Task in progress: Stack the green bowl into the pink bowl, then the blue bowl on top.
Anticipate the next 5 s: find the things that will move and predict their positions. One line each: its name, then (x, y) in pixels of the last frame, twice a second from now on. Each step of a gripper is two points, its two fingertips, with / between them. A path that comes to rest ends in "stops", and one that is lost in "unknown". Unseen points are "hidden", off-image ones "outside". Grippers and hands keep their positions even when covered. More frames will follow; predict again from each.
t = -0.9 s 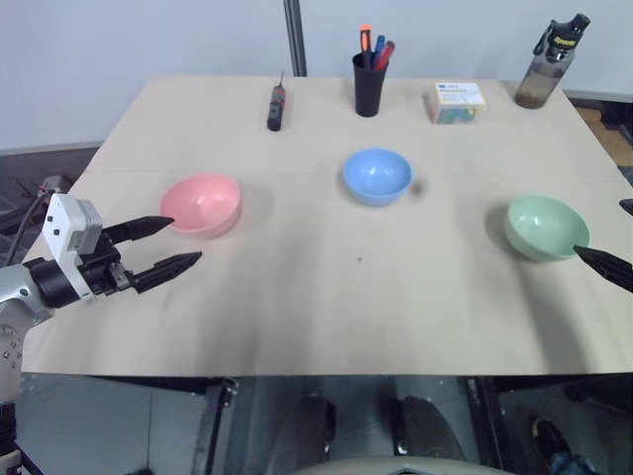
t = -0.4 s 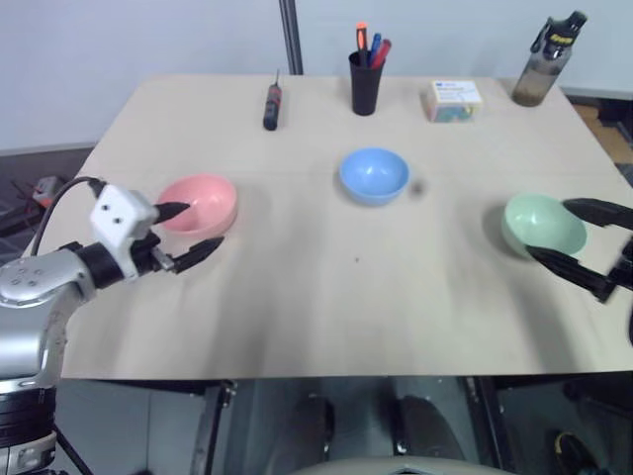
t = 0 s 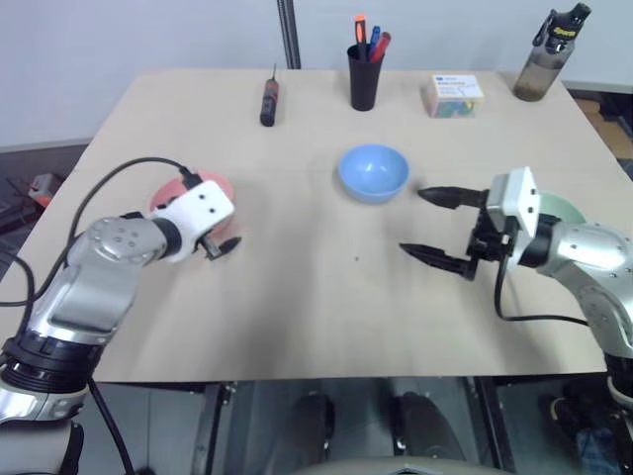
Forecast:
pink bowl: (192, 203) (228, 205) (330, 234) (361, 243) (361, 243) (359, 243) stops
green bowl: (544, 224) (548, 224) (549, 224) (549, 224) (534, 213) (487, 188) (434, 209) (381, 229) (349, 241) stops
blue bowl: (373, 173) (376, 172) (377, 171) (377, 171) (374, 171) (371, 171) (366, 171) (362, 171) (364, 168) (381, 158) (376, 177)
left gripper: (206, 205)/(242, 238) (250, 226)/(261, 236) (344, 256)/(347, 271) (303, 212)/(315, 249) (292, 181)/(310, 223) (296, 160)/(318, 203) (288, 172)/(311, 215) (280, 184)/(304, 226) (272, 192)/(297, 233) (267, 194)/(295, 235) (269, 190)/(296, 229)
right gripper: (416, 192)/(399, 245) (416, 198)/(397, 248) (453, 200)/(424, 240) (513, 202)/(475, 230) (508, 209)/(484, 224) (459, 205)/(452, 211) (434, 192)/(428, 210) (409, 180)/(405, 209) (387, 174)/(383, 203) (381, 189)/(377, 197) (389, 195)/(379, 217)

